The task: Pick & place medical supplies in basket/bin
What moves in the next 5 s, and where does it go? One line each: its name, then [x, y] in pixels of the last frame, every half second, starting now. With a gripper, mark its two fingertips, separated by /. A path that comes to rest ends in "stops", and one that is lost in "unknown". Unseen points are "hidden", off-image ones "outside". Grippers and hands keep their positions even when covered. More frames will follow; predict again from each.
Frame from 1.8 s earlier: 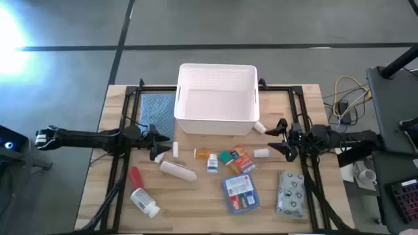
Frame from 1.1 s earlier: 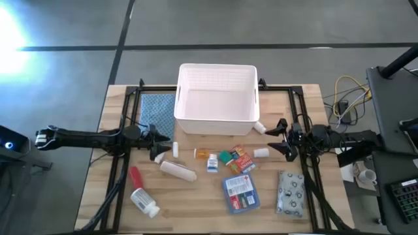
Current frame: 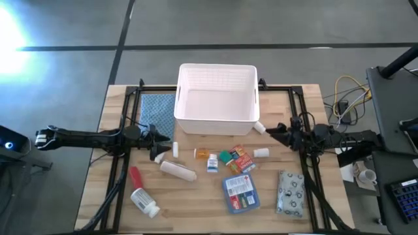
robot's right gripper: [269, 134]/[265, 131] [271, 138]/[265, 139] [267, 164]/[267, 167] [269, 155]/[263, 157] [269, 158]/[274, 153] [265, 157]/[267, 148] [265, 156]/[265, 146] [262, 157]/[263, 145] [262, 156]/[262, 143] [261, 159]/[262, 146] [261, 158]/[263, 152]

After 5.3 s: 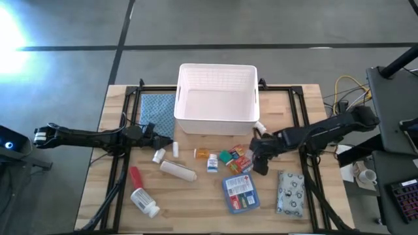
small white pill bottle: [252, 154] [244, 99] [241, 98] [240, 111] stops
small white pill bottle: [259, 127] [259, 127] [259, 127] [259, 127] [259, 127] [259, 127] [259, 127] hidden hidden [247, 134] [236, 111]
robot's right gripper: [252, 162]/[254, 156] [240, 103]/[245, 98] [235, 92]/[245, 85] [253, 131]/[263, 122] [264, 153]/[274, 145] [261, 135]/[272, 129] [255, 130]/[263, 121] [253, 133]/[260, 125] [257, 137]/[261, 133] [248, 153]/[250, 151] [231, 100]/[234, 98]

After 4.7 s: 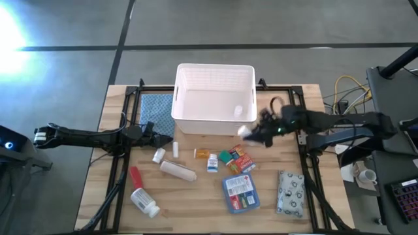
small white pill bottle: [247, 134] [229, 96] hidden hidden hidden hidden hidden hidden hidden hidden hidden
small white pill bottle: [159, 156] [159, 156] [159, 156] [159, 156] [159, 156] [159, 156] [159, 156] [163, 140] [179, 104] [196, 90] [211, 95]
robot's left gripper: [170, 137]/[174, 139] [170, 137]/[174, 139] [171, 142]/[174, 143] [151, 140]/[159, 142] [151, 150]/[160, 155] [154, 154]/[164, 158] [156, 155]/[162, 158] [159, 142]/[165, 145] [180, 96]/[185, 102] [194, 79]/[200, 87] [169, 96]/[180, 105]
robot's right gripper: [242, 135]/[242, 133] [224, 100]/[230, 95] [217, 97]/[225, 88] [223, 85]/[233, 76] [225, 88]/[234, 79] [225, 88]/[234, 79] [226, 89]/[235, 81] [226, 88]/[234, 80] [225, 85]/[232, 78] [233, 89]/[241, 81] [234, 89]/[244, 81]

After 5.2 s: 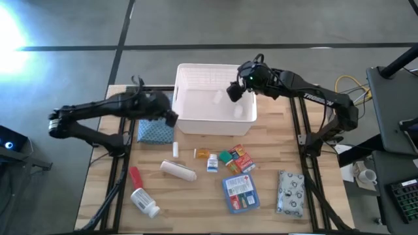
small white pill bottle: [238, 111] [213, 132] [221, 121] [233, 120] [236, 119] stops
small white pill bottle: [217, 97] [208, 129] [212, 122] [220, 120] [225, 119] [230, 117] stops
white plastic basket: [214, 99] [203, 108] [202, 106] [210, 104] [213, 102] [216, 101] stops
robot's left gripper: [161, 110]/[174, 116] [158, 127]/[170, 130] [161, 116]/[173, 121] [169, 104]/[181, 109] [174, 101]/[186, 106] [171, 97]/[182, 103] [159, 129]/[170, 134] [166, 144]/[178, 149] [172, 151]/[181, 156] [173, 152]/[178, 156] [176, 147]/[177, 147]
robot's right gripper: [231, 83]/[241, 75] [228, 79]/[238, 73] [228, 80]/[239, 73] [230, 82]/[240, 75] [233, 84]/[243, 77] [234, 85]/[244, 77] [234, 84]/[245, 76] [236, 89]/[247, 82] [238, 98]/[249, 91] stops

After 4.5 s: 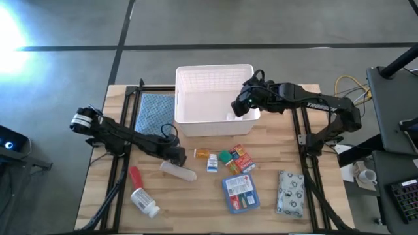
thin white gauze roll: hidden hidden [185, 87] [190, 93] [195, 98] [189, 99] stops
large wrapped bandage roll: [178, 171] [178, 171] [178, 171] [178, 171] [178, 171] [178, 171] [178, 171] [178, 171] [172, 170] [179, 126] [191, 102]
robot's left gripper: [173, 152]/[178, 156] [176, 147]/[177, 147] [184, 103]/[185, 105] [182, 90]/[190, 101] [149, 142]/[155, 154] [172, 158]/[170, 172] [176, 162]/[173, 175] [174, 163]/[171, 175] [166, 164]/[165, 168] [178, 126]/[179, 132] [201, 80]/[204, 85]
robot's right gripper: [239, 99]/[250, 92] [240, 97]/[250, 91] [244, 93]/[255, 87] [246, 97]/[257, 91] stops

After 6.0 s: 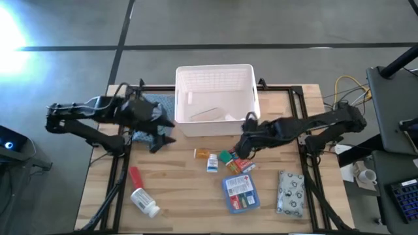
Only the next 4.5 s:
green bandage roll: [225, 157] [225, 157] hidden hidden hidden hidden [227, 88] [237, 109] hidden hidden
robot's left gripper: [174, 127]/[176, 140] [167, 144]/[171, 153] [171, 148]/[174, 157] [171, 148]/[175, 157] [172, 147]/[175, 155] [172, 147]/[175, 155] [172, 147]/[175, 155] [166, 150]/[168, 160] [142, 165]/[143, 176] [139, 171]/[132, 182]
robot's right gripper: [238, 145]/[247, 138] [228, 163]/[234, 154] [225, 165]/[233, 153] [221, 163]/[229, 153] [220, 162]/[225, 156] [212, 137]/[215, 134] [217, 83]/[227, 78] [212, 96]/[224, 84] [218, 106]/[229, 94] [218, 106]/[228, 94]

